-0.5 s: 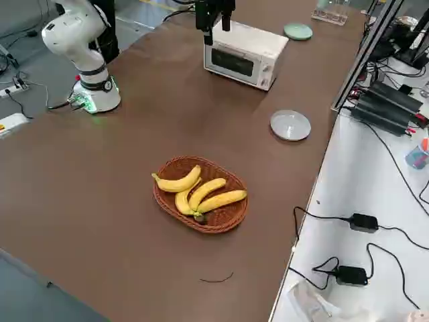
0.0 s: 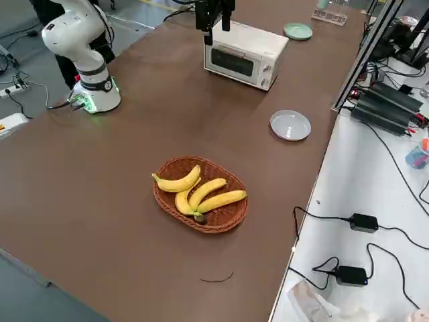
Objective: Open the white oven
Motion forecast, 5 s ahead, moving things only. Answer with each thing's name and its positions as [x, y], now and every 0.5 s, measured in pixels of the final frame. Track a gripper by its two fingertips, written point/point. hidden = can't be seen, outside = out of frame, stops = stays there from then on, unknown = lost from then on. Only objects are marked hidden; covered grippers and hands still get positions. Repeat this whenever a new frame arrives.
left gripper: [208, 44]/[227, 30] [216, 49]/[225, 38] [223, 54]/[223, 45] [229, 57]/[227, 47] [233, 58]/[235, 44] [232, 57]/[233, 45] [230, 56]/[232, 45] [229, 55]/[230, 46] [229, 54]/[230, 47] [229, 53]/[230, 48] [228, 54]/[228, 51]

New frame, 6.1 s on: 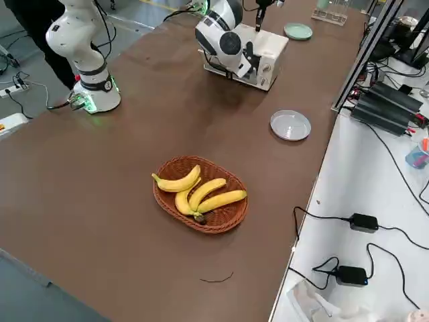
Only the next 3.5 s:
left gripper: [223, 62]/[223, 59] [220, 79]/[220, 76] [217, 96]/[217, 93] [216, 119]/[217, 113] [218, 126]/[221, 117] [230, 74]/[244, 60] [216, 57]/[233, 42] [202, 40]/[221, 24]
right gripper: [257, 31]/[259, 32] [257, 31]/[259, 32] [257, 31]/[259, 32] [268, 16]/[271, 17] [278, 5]/[280, 5] outside outside outside

